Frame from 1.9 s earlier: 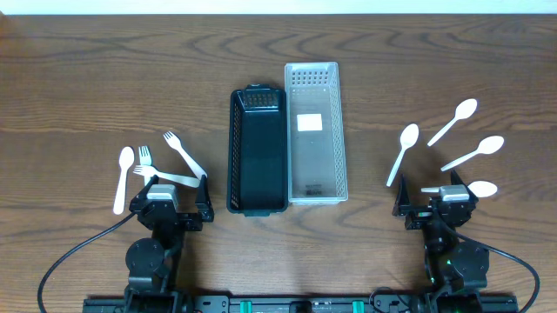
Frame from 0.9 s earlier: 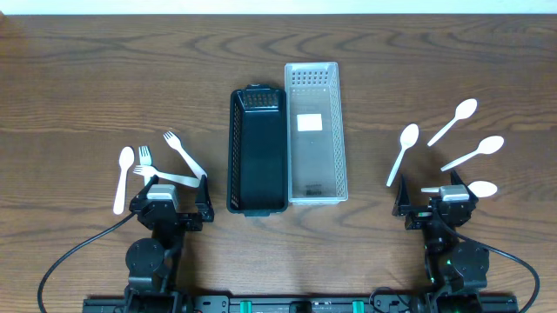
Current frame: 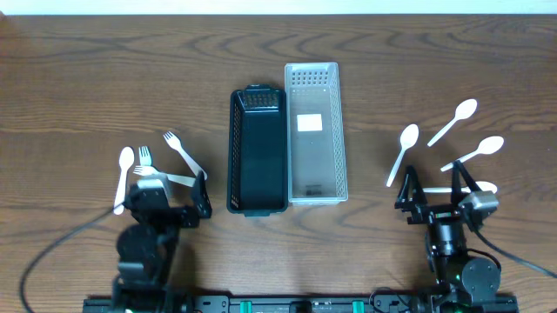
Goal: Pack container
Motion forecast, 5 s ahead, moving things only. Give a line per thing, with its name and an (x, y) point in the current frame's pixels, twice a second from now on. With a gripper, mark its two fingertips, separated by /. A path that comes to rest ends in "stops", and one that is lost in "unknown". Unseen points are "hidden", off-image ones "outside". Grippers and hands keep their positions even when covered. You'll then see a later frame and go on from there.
robot's left gripper: (155, 173)/(200, 171) (160, 140)/(206, 136) (183, 133)/(220, 133) (201, 141)/(230, 144) stops
robot's right gripper: (409, 165)/(453, 161) (375, 130)/(418, 120) (357, 116)/(367, 115) (339, 128)/(340, 128) (334, 148)/(335, 148) (336, 157)/(336, 157) (339, 112)/(339, 112) (406, 103)/(438, 116) (399, 122)/(436, 146) (398, 132)/(432, 156) (391, 144)/(424, 164)

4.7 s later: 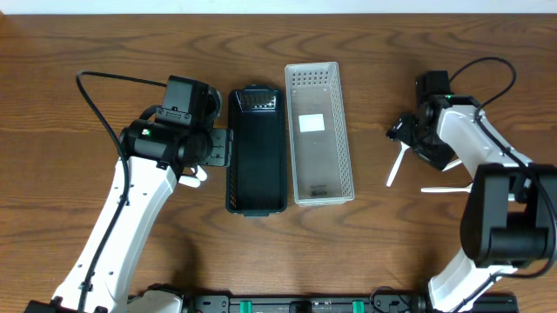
white plastic spoon: (403, 153) (403, 153) (404, 154) (399, 143) (370, 131) (315, 148) (311, 156) stops
robot's right gripper: (398, 139)/(432, 161) (392, 145)/(419, 160) (402, 153)/(408, 156) (404, 157)/(405, 158) (351, 97)/(352, 97) (312, 142)/(314, 142) (317, 128)/(324, 127) (461, 66)/(487, 84) (460, 110)/(482, 127) (446, 117)/(465, 133) (454, 124)/(455, 125)

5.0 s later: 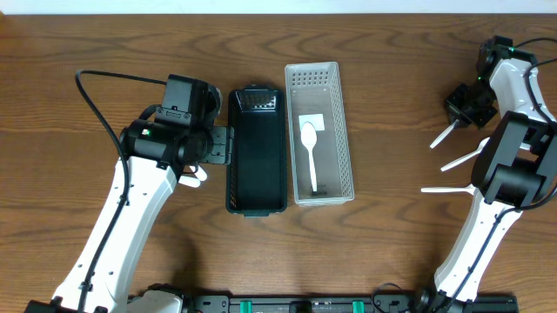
white plastic spoon: (455, 123) (438, 116) (325, 85) (313, 124) (318, 123) stops
white plastic spoon: (475, 152) (475, 152) (475, 152) (475, 152) (475, 152) (475, 152) (475, 152) (475, 152) (474, 153) (472, 154) (458, 129)
robot's right gripper: (454, 124)/(455, 125) (432, 114)/(433, 114) (320, 91)/(320, 91) (309, 129)/(315, 129) (321, 89)/(351, 90) (494, 72)/(535, 106) (469, 135)/(501, 164) (455, 141)/(485, 169) (459, 151)/(476, 166) (466, 158)/(467, 159) (456, 150)/(457, 150)

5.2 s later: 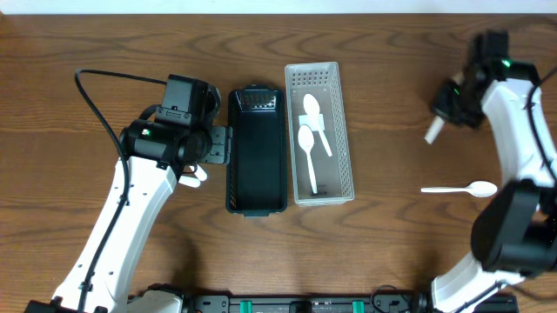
white plastic spoon: (446, 107) (348, 107) (317, 140) (318, 144) stops
white plastic spoon: (462, 189) (462, 189) (462, 189) (462, 189) (462, 189) (462, 189) (462, 189) (462, 189) (461, 192) (460, 194) (408, 126)
robot's right gripper: (440, 110)/(441, 110) (332, 118)/(333, 118) (316, 148)/(318, 148) (320, 93)/(352, 92) (475, 104)/(505, 146) (463, 153)/(480, 192) (452, 167)/(467, 204) (450, 174)/(465, 209) (456, 186)/(461, 197) (458, 192)/(458, 192) (422, 124)/(422, 125)

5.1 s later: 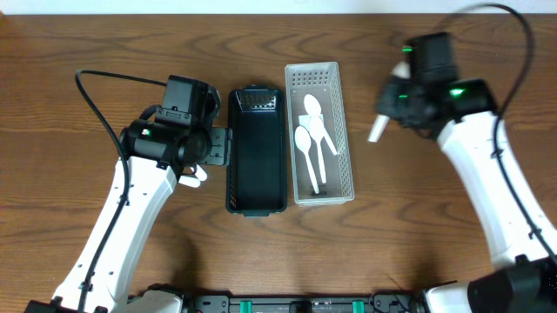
white plastic spoon: (389, 102) (330, 136) (317, 158) stops
robot's left gripper: (196, 143)/(227, 146) (196, 143)/(227, 146) (196, 143)/(227, 146) (196, 143)/(227, 146) (169, 147)/(201, 145) (129, 134)/(158, 114) (147, 130)/(170, 110) (166, 141)/(185, 122) (176, 156)/(195, 139) (177, 160)/(196, 142) (176, 163)/(195, 146)
robot's right gripper: (387, 102)/(387, 102) (322, 139)/(322, 139) (311, 157)/(324, 156) (340, 114)/(340, 114) (384, 133)/(387, 134) (390, 123)/(424, 136) (437, 114)/(475, 134) (437, 114)/(475, 134) (436, 120)/(475, 140) stops

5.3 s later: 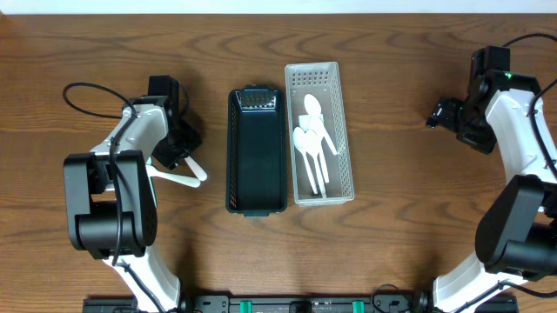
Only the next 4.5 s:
white plastic fork: (184, 156) (185, 155) (200, 152) (233, 147) (253, 159) (256, 171) stops
robot's left gripper: (178, 162)/(191, 150) (185, 157)/(187, 155) (184, 163)/(186, 161) (211, 131)/(214, 130) (256, 158)/(259, 158) (239, 160)/(259, 163) (127, 138)/(162, 118) (140, 178)/(158, 151) (160, 180)/(175, 156) (164, 186)/(181, 162)

